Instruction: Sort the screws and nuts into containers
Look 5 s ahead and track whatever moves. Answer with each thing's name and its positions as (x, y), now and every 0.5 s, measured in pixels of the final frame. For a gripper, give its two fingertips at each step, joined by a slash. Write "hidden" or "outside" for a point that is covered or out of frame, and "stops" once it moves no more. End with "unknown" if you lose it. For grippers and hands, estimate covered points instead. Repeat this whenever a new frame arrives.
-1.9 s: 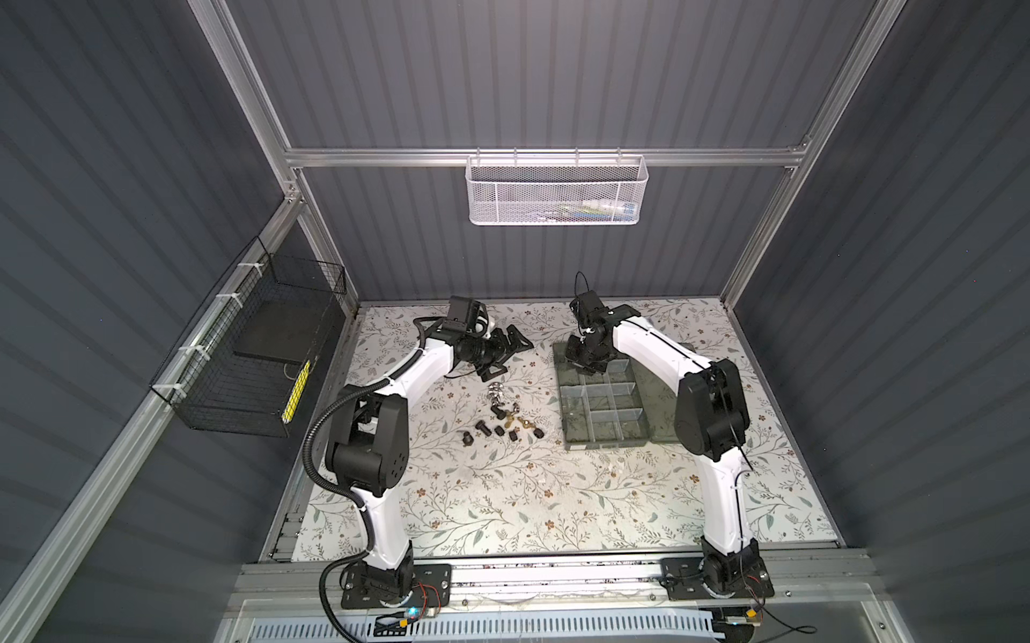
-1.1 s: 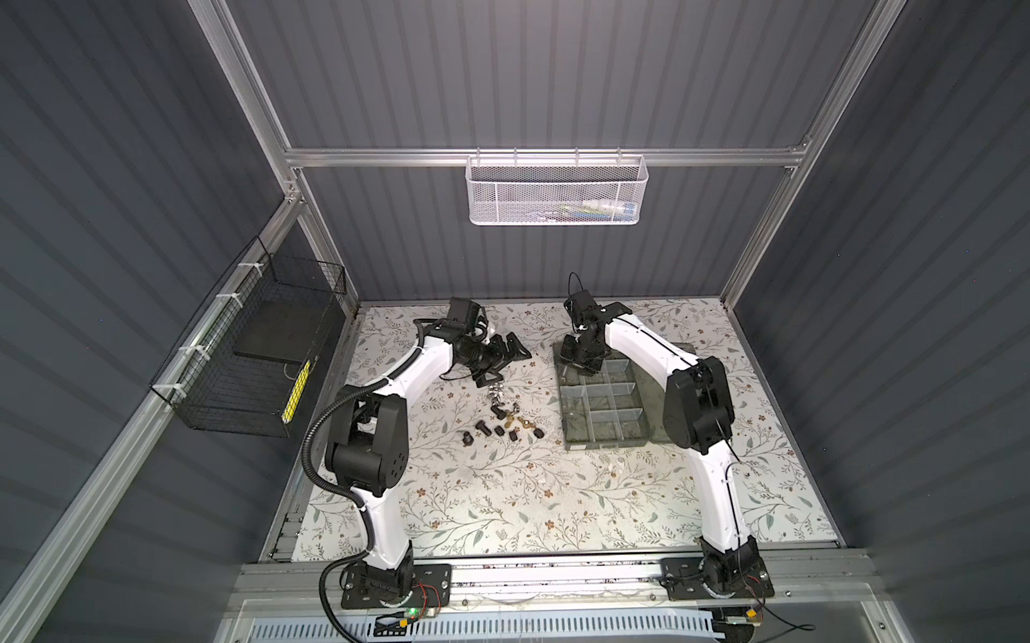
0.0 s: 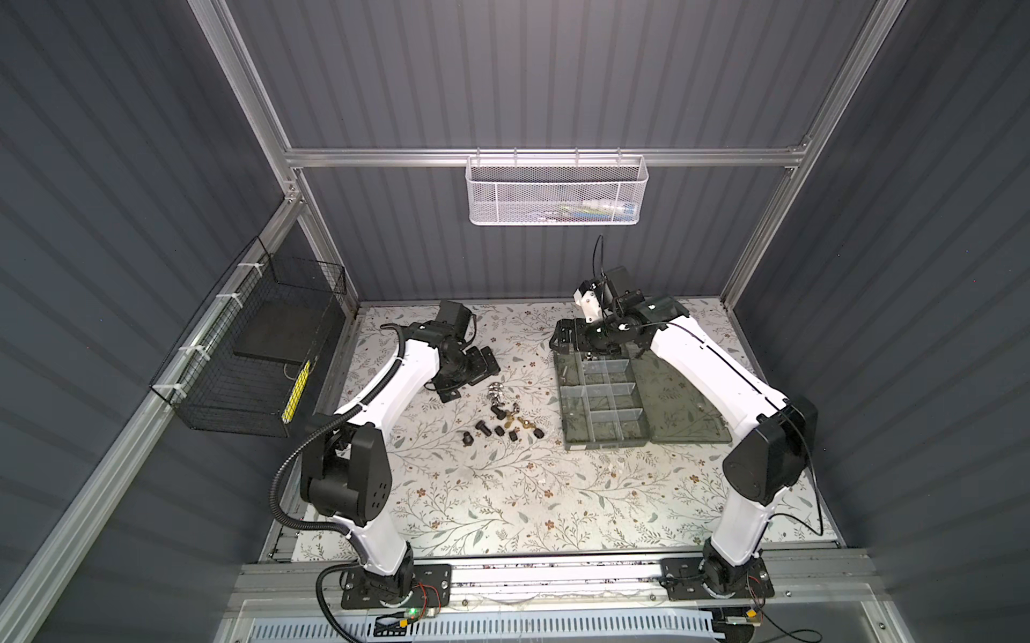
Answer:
black bolt: (467, 437) (467, 437) (467, 437) (467, 437) (467, 437) (490, 423) (519, 405) (548, 388) (565, 394) (575, 409) (575, 426)
robot's left gripper: (462, 394)/(496, 374) (454, 436)/(490, 416) (452, 454)/(483, 436) (462, 440)/(482, 429) (464, 439)/(475, 432) (466, 436)/(471, 434) (479, 407)/(484, 405) (541, 379)/(546, 378) (567, 394)/(572, 393) (575, 408)/(580, 408) (575, 428)/(580, 427)
robot's right gripper: (550, 345)/(586, 348) (549, 391)/(583, 383) (532, 417)/(564, 403) (532, 421)/(564, 408) (532, 420)/(564, 406) (536, 414)/(569, 400) (555, 398)/(590, 392) (579, 403)/(615, 405) (598, 400)/(634, 410) stops

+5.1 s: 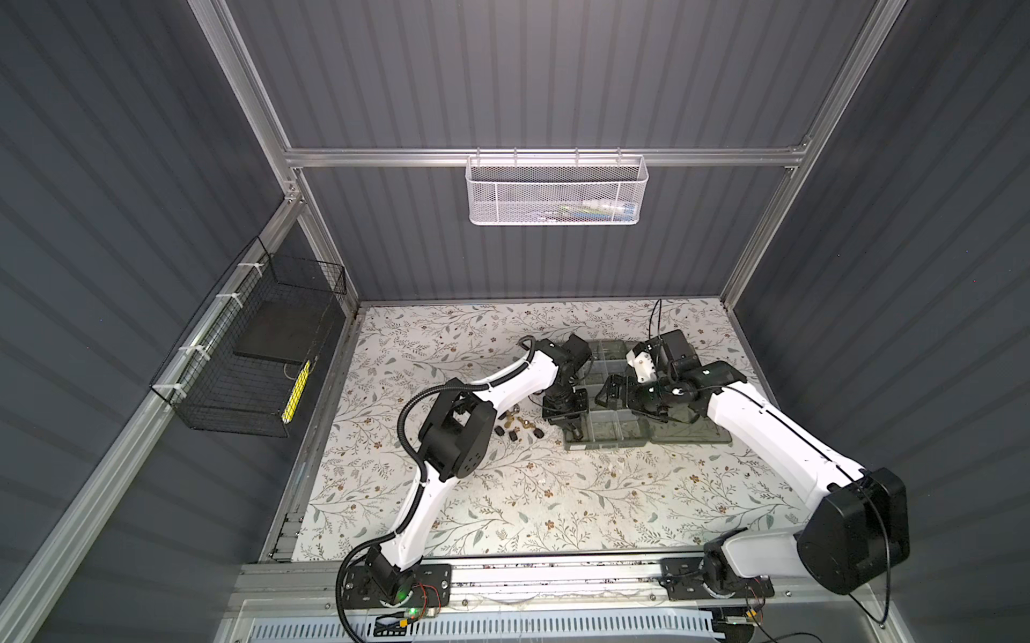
black bolt: hidden hidden (483, 428) (483, 428) (483, 428) (483, 428) (483, 428) (483, 428) (483, 424) (485, 407) (500, 395)
robot's left gripper: (575, 430)/(580, 430) (576, 423)/(591, 420) (542, 398)/(580, 392) (506, 360)/(547, 356) (467, 380)/(509, 374) (462, 429)/(492, 413) (470, 424)/(492, 409) (478, 428)/(493, 417) (483, 430)/(490, 425) (478, 424)/(486, 420) (513, 387)/(522, 385)
robot's right gripper: (596, 400)/(631, 411) (596, 399)/(631, 410) (593, 400)/(626, 411) (588, 403)/(621, 413) (568, 409)/(601, 410) (552, 419)/(584, 413) (545, 426)/(576, 417) (545, 426)/(576, 416) (545, 425)/(576, 415) (546, 425)/(577, 415) (559, 415)/(592, 408)

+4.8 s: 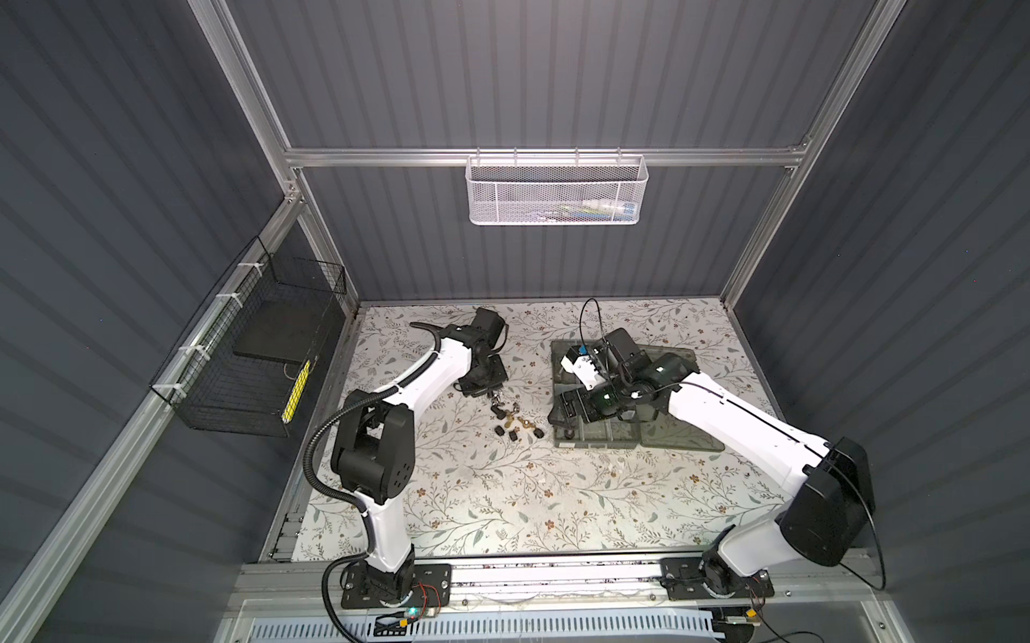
black bolt: (489, 392) (516, 399) (542, 405) (568, 412) (568, 414) (568, 416) (568, 416) (568, 416) (568, 416) (568, 416) hidden
robot's left gripper: (487, 392)/(496, 389) (540, 399)/(549, 397) (564, 400)/(573, 399) (565, 411)/(574, 410) (565, 413)/(574, 412) (563, 413)/(578, 411) (558, 408)/(580, 404) (551, 399)/(580, 394) (541, 392)/(573, 385) (500, 402)/(534, 385) (486, 420)/(503, 407)
robot's right gripper: (549, 420)/(581, 412) (579, 410)/(614, 409) (590, 408)/(624, 410) (591, 407)/(626, 410) (592, 407)/(627, 411) (593, 407)/(628, 411) (593, 408)/(627, 412) (590, 408)/(624, 412) (589, 408)/(623, 413) (561, 418)/(593, 413) (547, 431)/(579, 420)

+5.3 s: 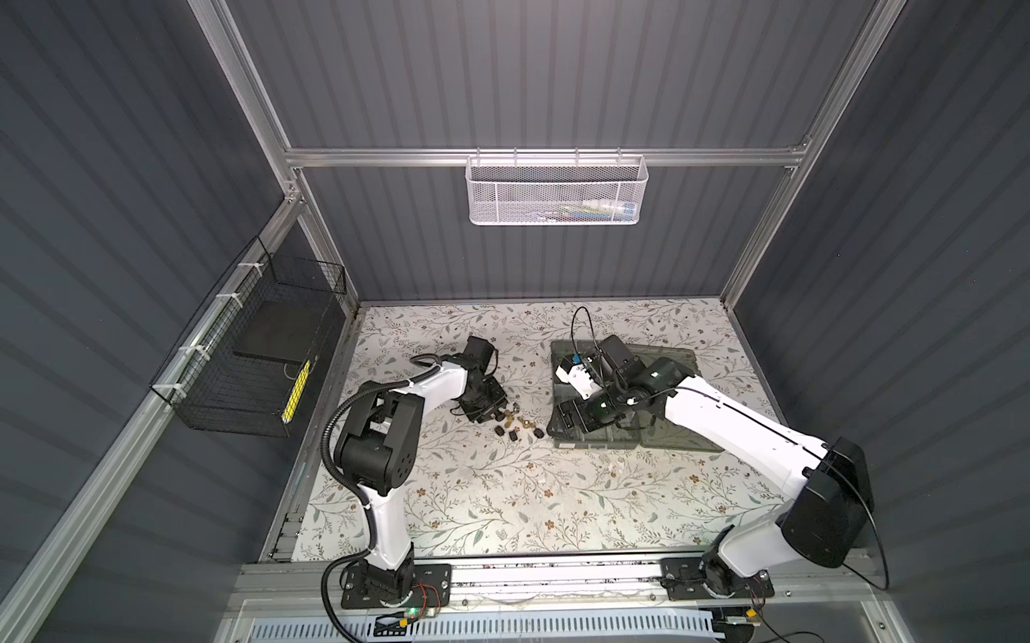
black bolt: (497, 412) (497, 412) (496, 416) (512, 400) (546, 387) (568, 395) (566, 403) (564, 410) stops
robot's left gripper: (492, 417)/(504, 408) (499, 412)/(502, 409) (493, 416)/(497, 414) (509, 394)/(513, 392) (544, 384)/(549, 382) (566, 391)/(571, 390) (567, 400)/(571, 399) (563, 403)/(572, 400) (558, 402)/(578, 397) (546, 402)/(584, 394) (562, 411)/(596, 391)
robot's right gripper: (548, 432)/(580, 420) (550, 430)/(582, 417) (550, 429)/(582, 416) (552, 427)/(585, 414) (572, 418)/(607, 411) (589, 408)/(625, 408) stops

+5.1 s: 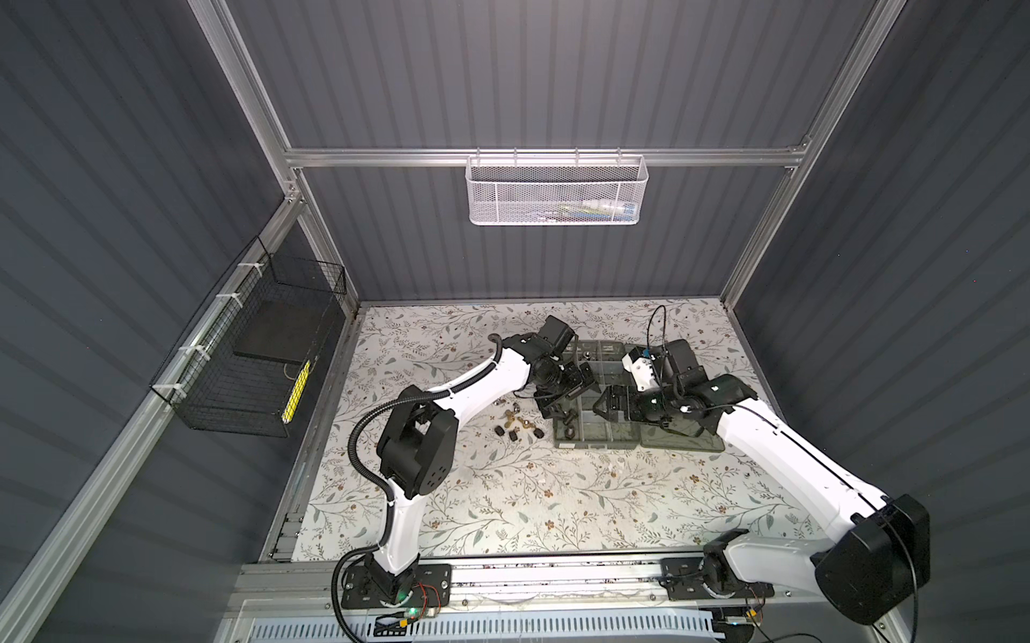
robot's left gripper: (566, 414)/(599, 392) (575, 425)/(606, 400) (575, 434)/(605, 409) (579, 431)/(609, 406) (580, 422)/(607, 395) (577, 412)/(603, 385) (576, 401)/(601, 373) (573, 387)/(598, 360) (518, 377)/(546, 351) (484, 432)/(511, 415) (490, 441)/(507, 431)
robot's right gripper: (594, 408)/(629, 413) (603, 405)/(637, 412) (608, 403)/(642, 412) (607, 404)/(641, 414) (608, 403)/(641, 413) (607, 403)/(641, 413) (608, 403)/(641, 413) (608, 402)/(641, 413) (597, 407)/(630, 416) (567, 414)/(600, 414) (568, 417)/(602, 416)

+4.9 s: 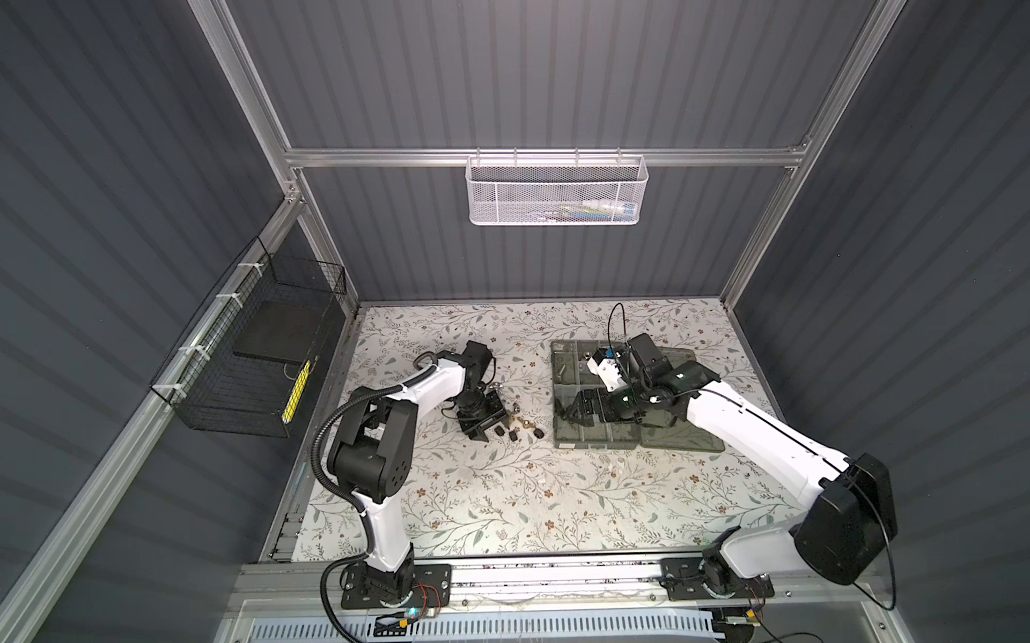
black nut: (499, 431) (499, 431) (515, 408) (536, 379) (592, 412) (589, 428) (594, 430) stops
robot's left gripper: (489, 440)/(508, 428) (494, 439)/(506, 432) (497, 429)/(502, 427) (540, 381)/(545, 380) (593, 413)/(598, 412) (590, 432)/(596, 431) (592, 423)/(608, 421) (555, 395)/(587, 384) (498, 410)/(528, 384) (481, 454)/(500, 419) (475, 461)/(492, 425)
robot's right gripper: (568, 417)/(602, 416) (571, 415)/(605, 413) (573, 413)/(607, 411) (600, 393)/(636, 400) (628, 392)/(664, 406) (632, 393)/(668, 408) (635, 393)/(672, 409) (628, 370)/(664, 384) (575, 389)/(610, 387) (527, 432)/(555, 421) (523, 442)/(545, 432)

